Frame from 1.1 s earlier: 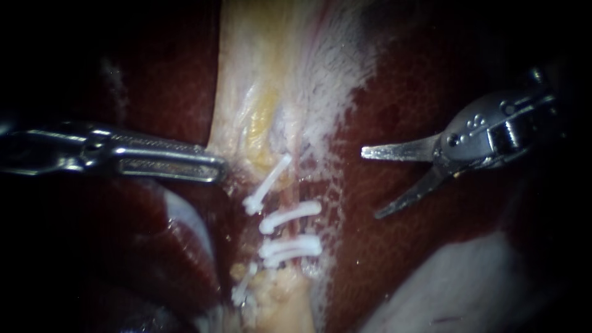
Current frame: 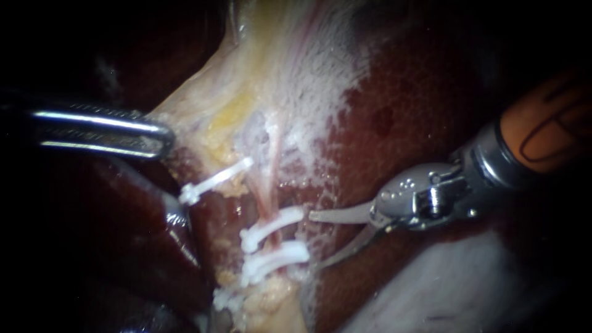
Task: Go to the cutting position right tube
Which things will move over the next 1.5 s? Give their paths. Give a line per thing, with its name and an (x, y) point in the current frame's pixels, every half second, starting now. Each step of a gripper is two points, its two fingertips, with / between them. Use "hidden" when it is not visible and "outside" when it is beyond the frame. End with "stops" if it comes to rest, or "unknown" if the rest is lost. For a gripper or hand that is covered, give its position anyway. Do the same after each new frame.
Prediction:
right gripper: (307, 216)/(320, 265) (280, 225)/(289, 267) (265, 242)/(270, 263) (260, 251)/(262, 258)

